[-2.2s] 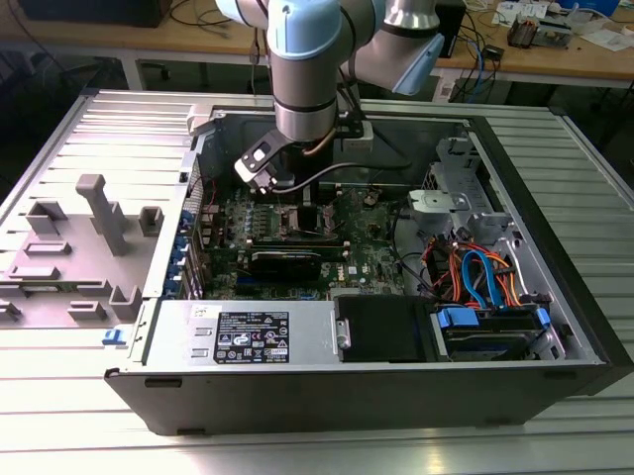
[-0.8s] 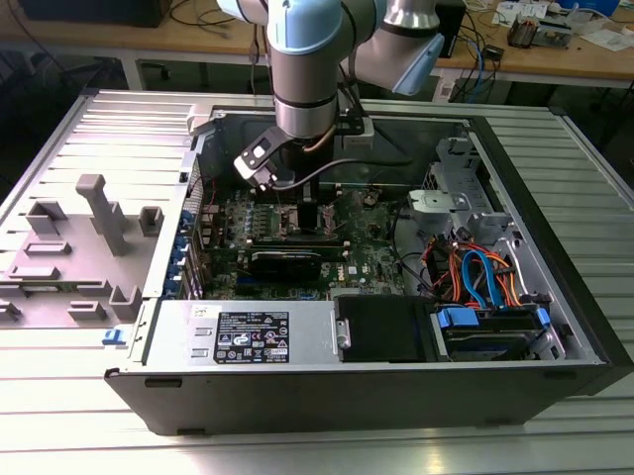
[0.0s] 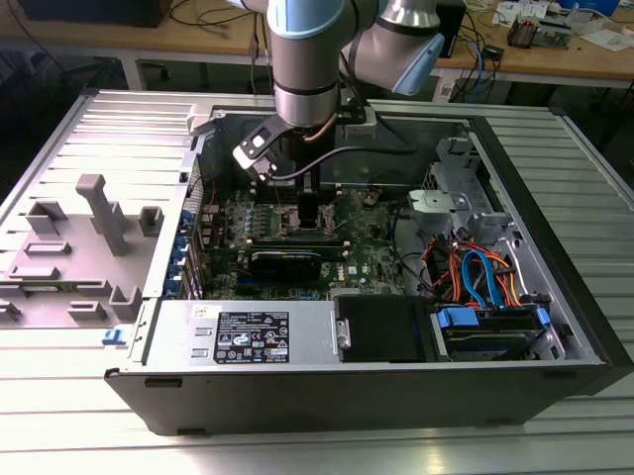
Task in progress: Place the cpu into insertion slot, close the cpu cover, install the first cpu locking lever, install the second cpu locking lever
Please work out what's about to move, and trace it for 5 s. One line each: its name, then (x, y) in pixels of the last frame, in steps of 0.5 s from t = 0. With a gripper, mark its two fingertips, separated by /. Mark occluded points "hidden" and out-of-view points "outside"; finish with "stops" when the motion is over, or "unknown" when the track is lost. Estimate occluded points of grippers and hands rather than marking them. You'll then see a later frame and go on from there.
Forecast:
gripper: (308, 225)/(307, 197) (308, 222)/(308, 202) (308, 216)/(308, 210) (308, 213)/(308, 212) (308, 213)/(308, 212) (308, 213)/(308, 212) (308, 213)/(308, 213) (310, 213)/(310, 213) (310, 210)/(310, 210) (310, 210)/(310, 209) (317, 210)/(317, 210)

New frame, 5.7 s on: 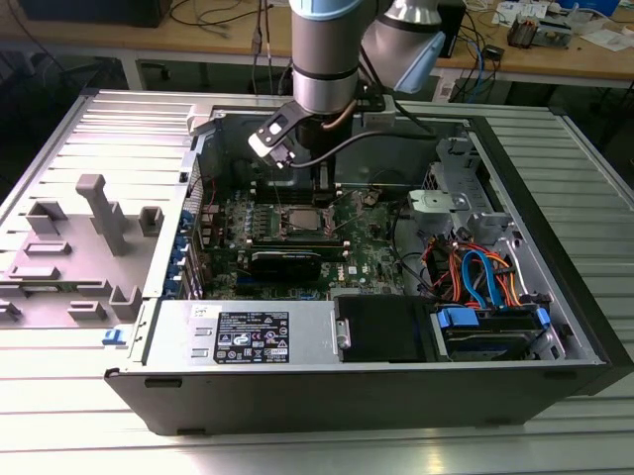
gripper: (320, 206)/(320, 206) (330, 206)/(330, 206) (331, 203)/(331, 202) (332, 200)/(332, 200) (335, 200)/(335, 200) (339, 199)/(339, 198) (343, 198)/(343, 198) (343, 198)/(343, 198) (343, 198)/(343, 197) (344, 195)/(344, 195) (349, 195)/(349, 195)

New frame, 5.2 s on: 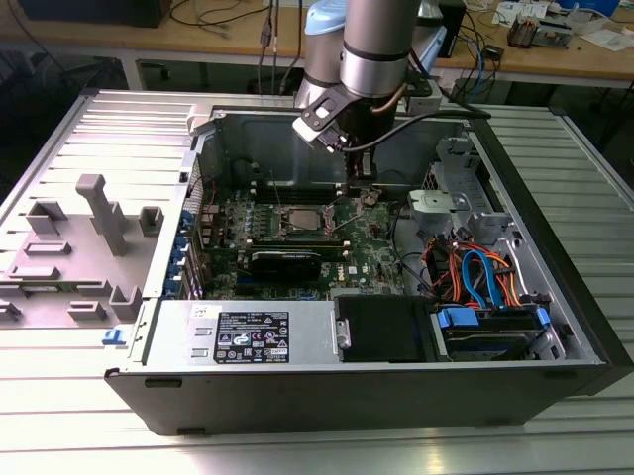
gripper: (352, 195)/(352, 195) (357, 195)/(357, 194) (366, 195)/(366, 194) (375, 195)/(375, 194) (383, 194)/(382, 194) (387, 194)/(386, 193) (382, 195)/(382, 195) (376, 197)/(376, 196) (372, 202)/(372, 202) (369, 205)/(369, 205) (363, 206)/(363, 205)

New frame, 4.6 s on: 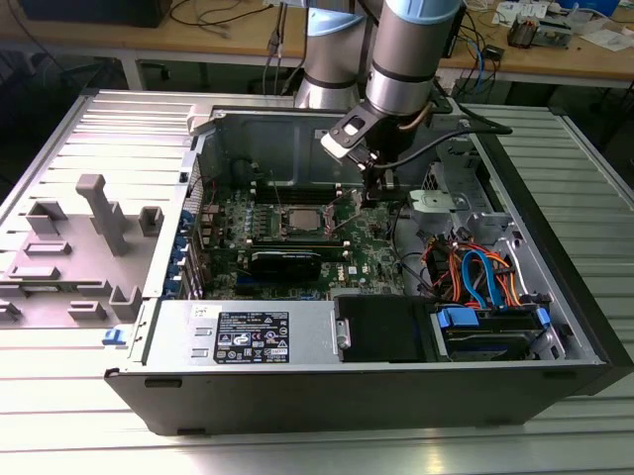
metal CPU cover frame: (345, 210) (342, 208) (340, 207) (339, 207) (336, 206) (335, 206) (333, 205) (331, 205) (325, 207) (309, 218) (306, 220)
gripper: (368, 206)/(368, 205) (362, 206)/(362, 205) (359, 204)/(359, 204) (356, 203)/(355, 203) (353, 203)/(353, 203) (350, 203)/(350, 202) (346, 203)/(346, 202) (342, 203)/(342, 202) (338, 203)/(338, 202) (335, 202)/(334, 202) (332, 202)/(332, 202)

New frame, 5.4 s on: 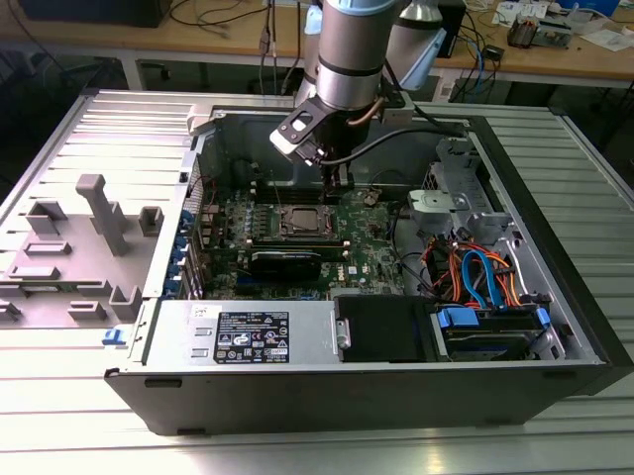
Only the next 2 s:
gripper: (328, 202)/(328, 202) (322, 202)/(322, 202) (312, 202)/(312, 202) (307, 201)/(307, 201) (307, 202)/(307, 202)

